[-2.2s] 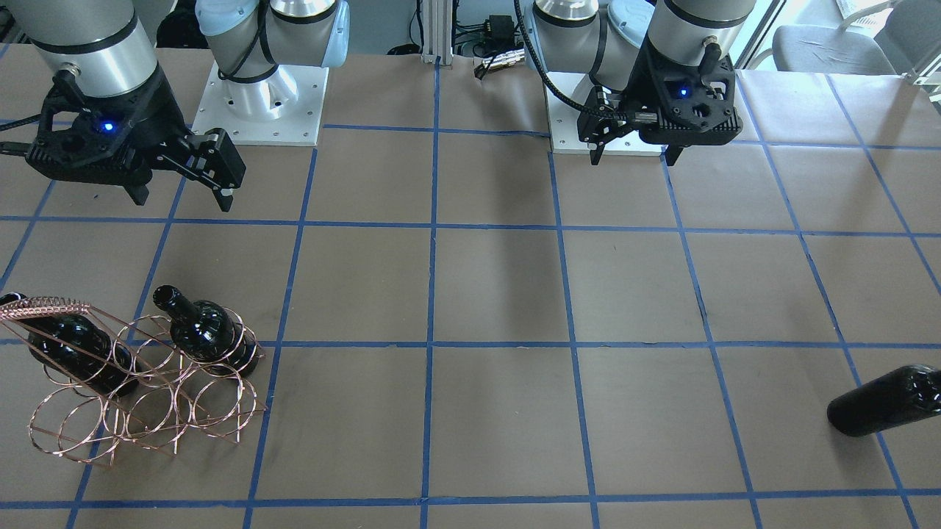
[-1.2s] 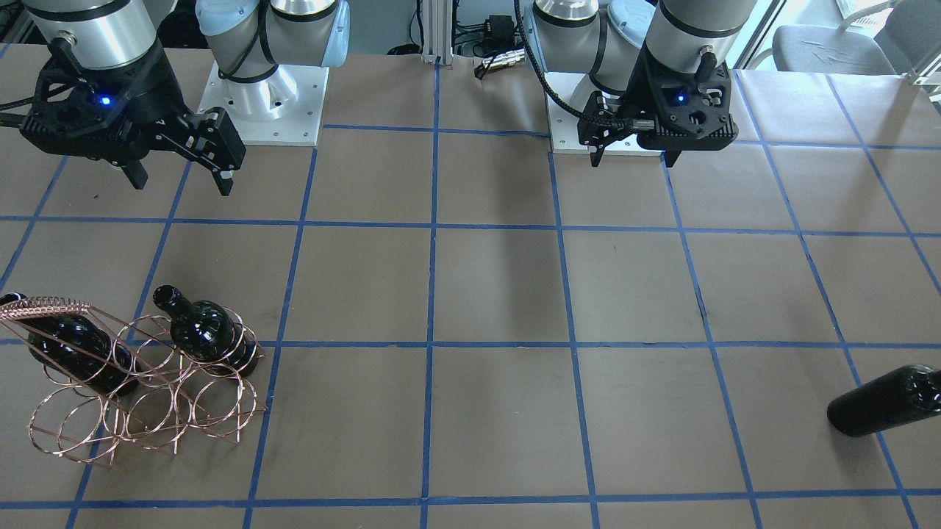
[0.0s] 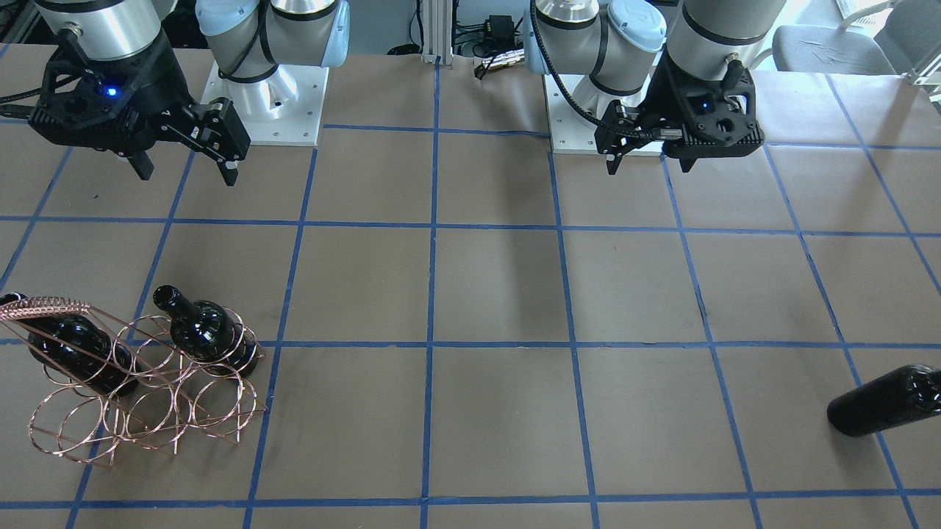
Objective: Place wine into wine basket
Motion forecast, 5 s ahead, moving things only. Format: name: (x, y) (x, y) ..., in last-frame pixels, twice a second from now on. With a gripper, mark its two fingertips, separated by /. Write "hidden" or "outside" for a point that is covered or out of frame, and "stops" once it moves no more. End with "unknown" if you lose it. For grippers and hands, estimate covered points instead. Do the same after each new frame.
dark wine bottle: (895, 398) (895, 398) (895, 398) (895, 398) (895, 398) (895, 398) (895, 398) (895, 397) (895, 396) (855, 390) (794, 382)
robot's left gripper: (683, 166)/(616, 169) (784, 196)/(715, 198) (938, 232)/(861, 230) outside outside outside outside outside outside outside (919, 370)/(893, 368)

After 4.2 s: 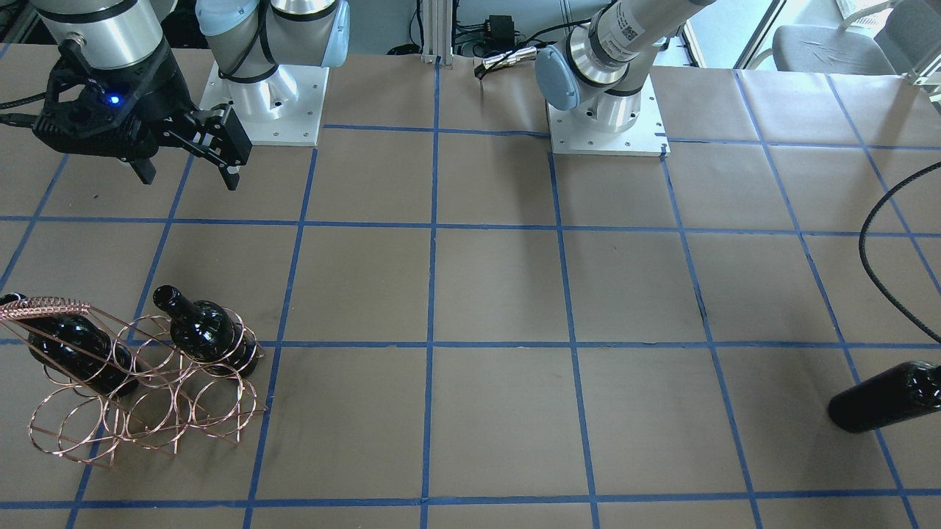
dark wine bottle: (895, 395) (835, 387) (774, 379) (699, 349) (610, 297) (580, 275) (562, 259) stops
robot's left gripper: outside outside (875, 367)/(850, 366) (728, 326)/(704, 325) (646, 272)/(623, 271) (595, 244)/(573, 243) (593, 237)/(572, 236) (592, 237)/(571, 236) (593, 237)/(566, 235) (650, 222)/(585, 223) (763, 225)/(694, 237)
robot's right gripper: (240, 186)/(165, 181) (240, 186)/(165, 181) (240, 187)/(165, 181) (240, 187)/(165, 182) (240, 188)/(165, 182) (241, 188)/(167, 183) (241, 188)/(167, 183) (241, 189)/(167, 183) (241, 189)/(167, 183) (242, 187)/(167, 181) (285, 183)/(213, 175)

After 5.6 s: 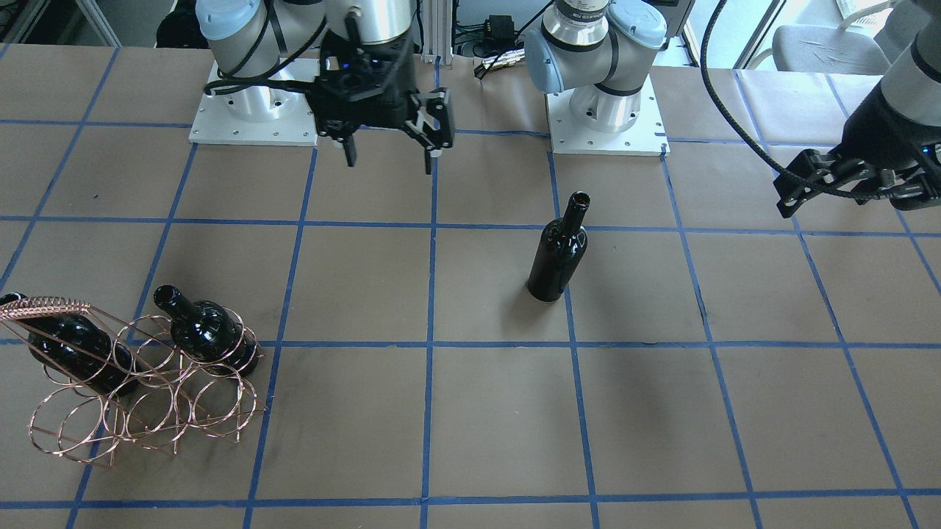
dark wine bottle: (559, 253) (559, 253) (559, 253) (559, 253) (559, 253) (559, 253) (559, 253) (556, 253) (479, 238) (402, 222) (299, 191)
robot's left gripper: (853, 201)/(783, 214) (873, 187)/(800, 198) (874, 181)/(801, 191) (872, 177)/(799, 187) (869, 172)/(796, 182) (870, 172)/(797, 181) (866, 171)/(793, 179) (863, 169)/(790, 177) (860, 170)/(787, 177) (809, 184)/(740, 191) (766, 197)/(695, 203)
robot's right gripper: (427, 172)/(358, 165) (539, 177)/(474, 172) (584, 169)/(520, 167) (595, 174)/(534, 168) (603, 196)/(546, 191) (595, 211)/(545, 206) (585, 214)/(554, 211) (582, 214)/(561, 212) (568, 210)/(546, 208) (457, 178)/(433, 176) (302, 151)/(274, 149)

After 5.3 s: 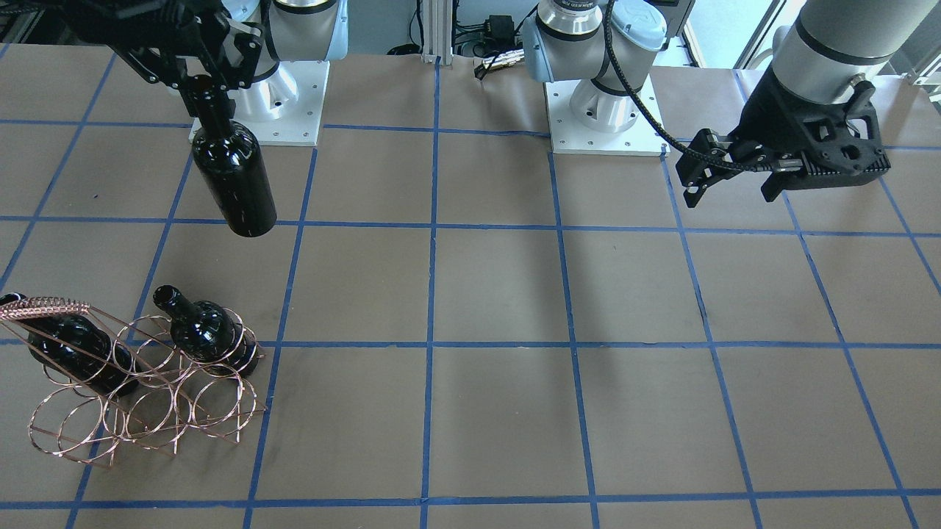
dark wine bottle: (231, 168) (173, 183) (116, 199) (84, 257) (79, 289) (84, 301) (87, 303) (92, 306) (97, 311) stops
robot's left gripper: (762, 196)/(691, 201) (735, 194)/(664, 197) (718, 192)/(648, 195) (715, 191)/(646, 194) (714, 191)/(644, 194) stops
robot's right gripper: (240, 120)/(210, 118) (176, 84)/(144, 85) (103, 122)/(71, 124) (70, 202)/(35, 205) (58, 244)/(22, 250) (67, 248)/(32, 254) (77, 247)/(44, 254) (76, 253)/(43, 261) (80, 257)/(47, 265) (86, 260)/(54, 269) (81, 267)/(49, 276)

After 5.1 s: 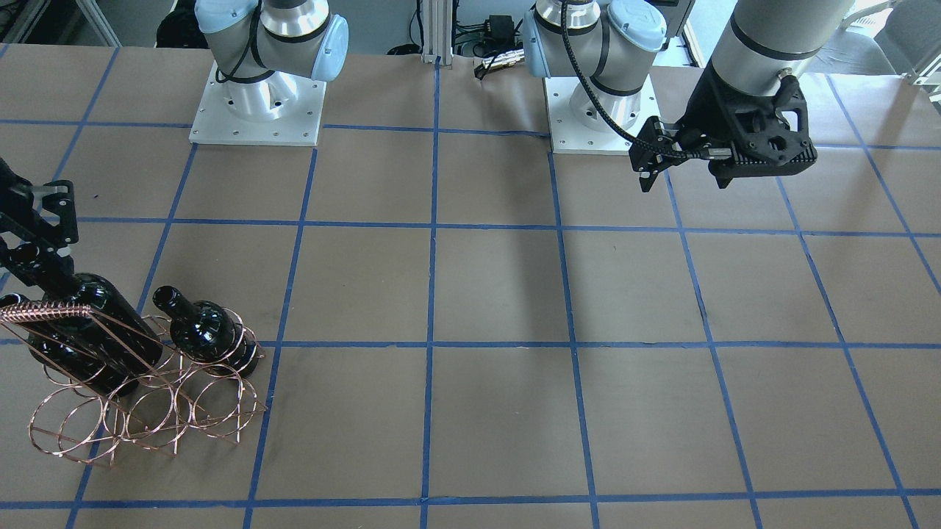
dark wine bottle: (101, 316) (109, 320) (116, 324) (123, 328) (129, 331) (136, 334) stops
robot's left gripper: (717, 182)/(647, 186) (718, 180)/(649, 184) (718, 180)/(649, 183) (718, 180)/(649, 183) (712, 185)/(643, 188) (701, 196)/(631, 195) (701, 190)/(630, 187) stops
robot's right gripper: (82, 267)/(51, 276) (94, 275)/(63, 284) (99, 282)/(69, 291) (113, 291)/(84, 301) (122, 297)/(94, 307) (124, 299)/(97, 310) (128, 296)/(99, 307) (129, 255)/(49, 281) (144, 171)/(59, 189) (224, 104)/(138, 112) (299, 89)/(220, 94)

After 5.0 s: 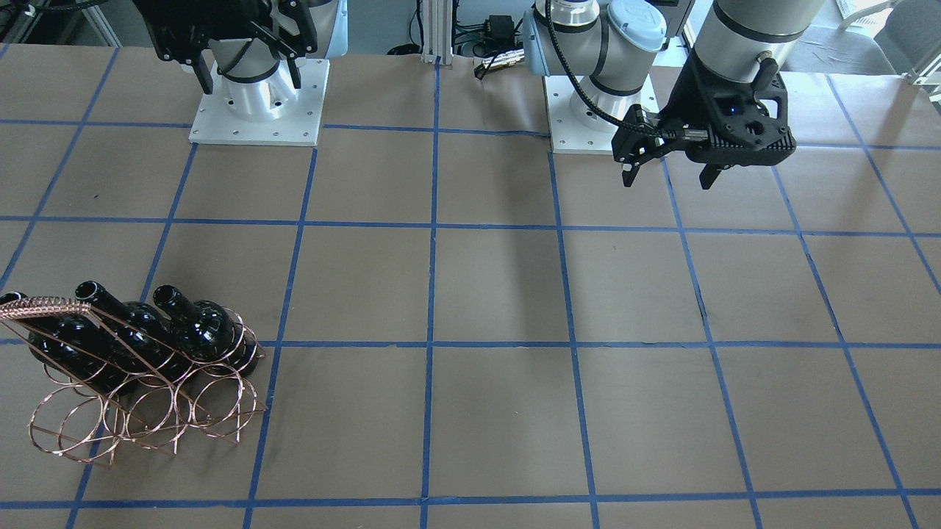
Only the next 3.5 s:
robot's right gripper: (299, 89)/(220, 94) (285, 132)/(204, 139) (275, 154)/(192, 160) (276, 157)/(194, 163) (279, 162)/(198, 168) stops

